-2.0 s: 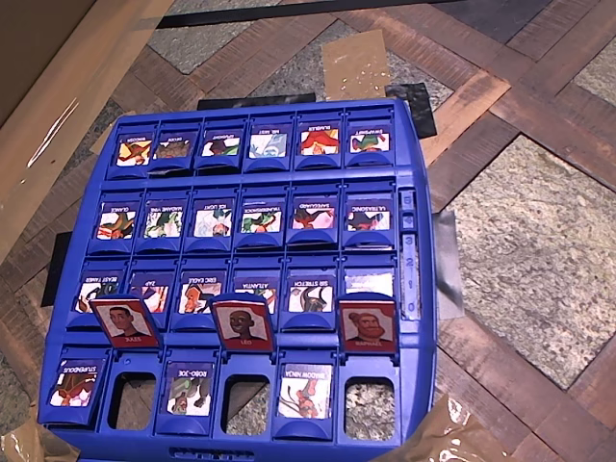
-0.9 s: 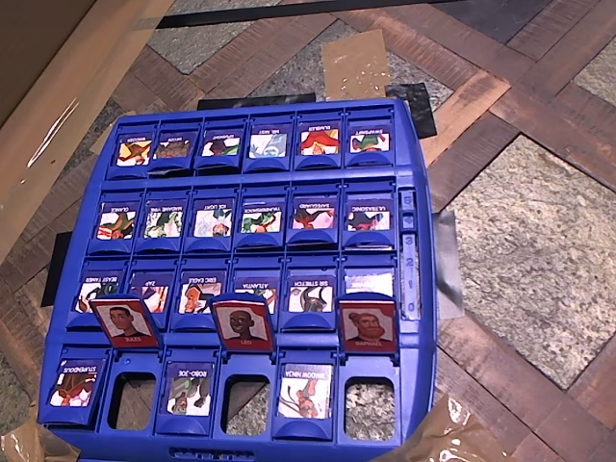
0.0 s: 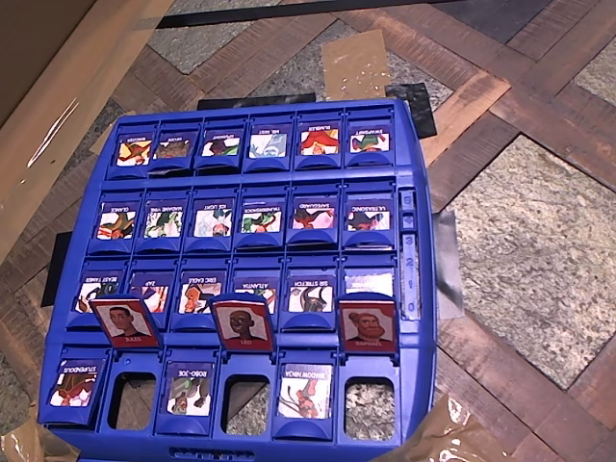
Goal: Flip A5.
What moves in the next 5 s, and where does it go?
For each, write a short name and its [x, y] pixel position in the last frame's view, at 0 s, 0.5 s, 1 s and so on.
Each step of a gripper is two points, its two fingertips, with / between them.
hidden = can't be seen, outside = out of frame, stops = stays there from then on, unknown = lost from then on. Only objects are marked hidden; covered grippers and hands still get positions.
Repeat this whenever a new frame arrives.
character card flap: [368, 325] [368, 325] [368, 325] [368, 325] [368, 325] [368, 325] [368, 325] [368, 325] [368, 325] [368, 340] [370, 399]
red robot gripper: outside outside outside outside outside [187, 164]/[173, 158] [312, 164]/[298, 158] [351, 215]/[338, 209] [367, 269]/[354, 263] [370, 290]/[357, 285] [366, 317]/[354, 311]

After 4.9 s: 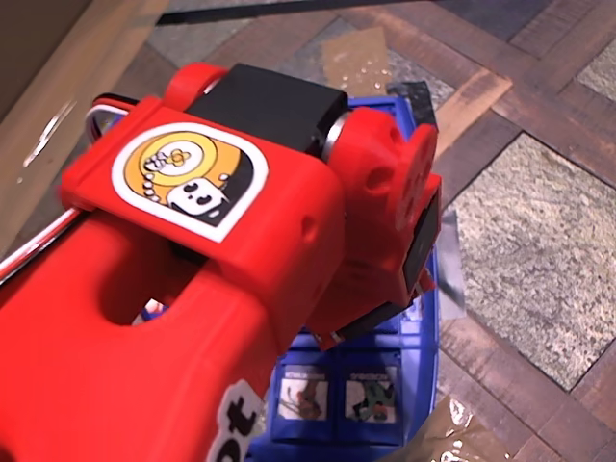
red robot gripper: [366, 324]/[353, 319] [369, 287]/[356, 281] [322, 258]/[310, 252] [181, 252]/[168, 246] [40, 298]/[27, 293] outside outside outside outside outside outside

